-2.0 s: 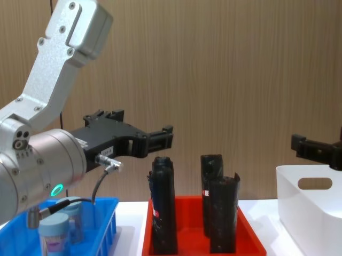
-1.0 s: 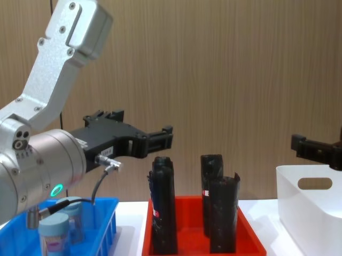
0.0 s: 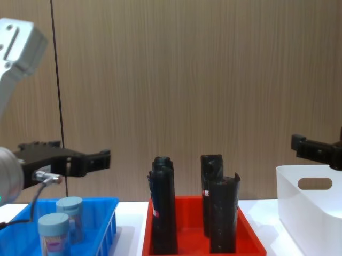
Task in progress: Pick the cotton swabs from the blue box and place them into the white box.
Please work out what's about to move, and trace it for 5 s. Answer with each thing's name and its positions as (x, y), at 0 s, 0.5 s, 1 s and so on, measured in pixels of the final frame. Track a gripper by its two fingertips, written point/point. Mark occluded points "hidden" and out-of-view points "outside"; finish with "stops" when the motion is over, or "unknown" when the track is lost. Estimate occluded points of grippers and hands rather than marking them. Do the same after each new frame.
cotton swab jar with blue lid: (55, 239) (55, 239) (55, 239) (55, 239) (55, 239) (55, 239) (57, 238) (61, 222) (70, 191) (94, 171) (124, 164)
left gripper: (107, 158)/(56, 148) (83, 181)/(34, 175) (75, 202)/(29, 199) (71, 211)/(28, 210) (70, 216)/(30, 215) (73, 221)/(35, 220) (73, 225)/(46, 222) (75, 212)/(51, 209) (85, 184)/(59, 179) (108, 164)/(82, 156) (135, 157)/(110, 146)

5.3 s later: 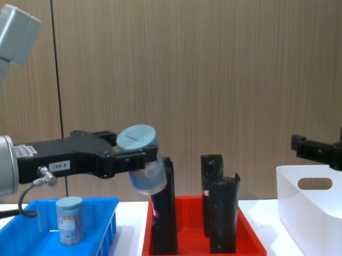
cotton swab jar with blue lid: (142, 159) (168, 162) (181, 165) (189, 167) stops
left gripper: (152, 154)/(127, 140) (173, 157)/(150, 139) (181, 160)/(161, 140) (187, 163)/(168, 140) stops
right gripper: (297, 142)/(341, 134) (297, 142)/(341, 134) (296, 142)/(341, 134) (295, 144)/(340, 135) (294, 150)/(335, 138) (288, 159)/(321, 142) (269, 170)/(296, 146) (251, 180)/(270, 149) (234, 191)/(250, 154) (219, 199)/(234, 157) (204, 203)/(220, 158)

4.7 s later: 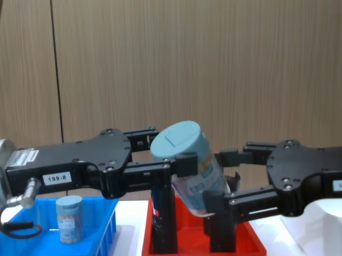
cotton swab jar with blue lid: (190, 168) (190, 168) (190, 168) (191, 168) (192, 168) (194, 168) (213, 152) (259, 126) (304, 114) (330, 132) (340, 154)
left gripper: (188, 164)/(169, 140) (188, 164)/(169, 140) (188, 164)/(169, 140) (188, 165)/(170, 140) (188, 167)/(170, 138) (188, 170)/(171, 136) stops
right gripper: (213, 202)/(228, 158) (199, 204)/(217, 158) (195, 205)/(213, 158) (196, 206)/(214, 160) (198, 204)/(214, 162) (200, 202)/(214, 164) (217, 184)/(232, 153) (258, 152)/(276, 132) (299, 135)/(317, 122) (324, 149)/(335, 140) (333, 168)/(341, 161)

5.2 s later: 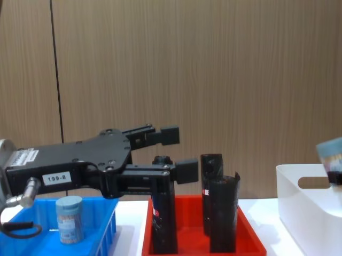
cotton swab jar with blue lid: (339, 164) (338, 198) (337, 233) stops
left gripper: (189, 171)/(172, 135) (189, 171)/(172, 135) (190, 171)/(172, 135) (194, 165)/(168, 134) (198, 159)/(165, 133) (202, 153)/(161, 131) (194, 146)/(149, 128) (182, 140)/(135, 123) (171, 136)/(122, 119) stops
right gripper: (333, 178)/(341, 171) (331, 178)/(341, 171) (330, 179)/(341, 171) (318, 169)/(341, 161) (307, 160)/(341, 151) (296, 150)/(341, 141) (297, 142)/(341, 134) (297, 142)/(341, 134) (297, 142)/(341, 134) (296, 143)/(341, 135) (290, 150)/(337, 141)

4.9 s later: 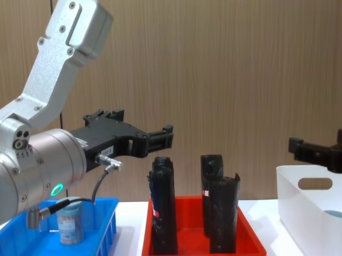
black garbage bag roll: (223, 216) (223, 216) (223, 216) (223, 216) (223, 216) (223, 216) (223, 215) (224, 210) (234, 182) (261, 135) (298, 114)
right gripper: (294, 146)/(341, 137) (273, 169)/(318, 158) (247, 185)/(288, 174) (231, 192)/(269, 182) (219, 197)/(257, 188) (210, 197)/(245, 190) (205, 194)/(234, 188) (207, 183)/(231, 178) (218, 147)/(242, 143) (247, 100)/(271, 98) (285, 81)/(309, 80)

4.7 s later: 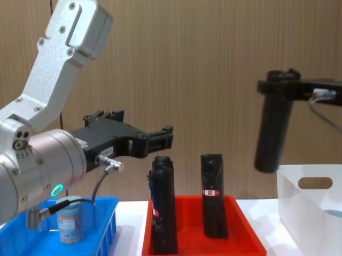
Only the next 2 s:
black garbage bag roll: (275, 121) (314, 109) (332, 126) (333, 161) (327, 195)
right gripper: (262, 87)/(286, 85) (300, 77)/(324, 76) (317, 97)/(341, 95) (319, 120)/(341, 117) (313, 128)/(341, 124)

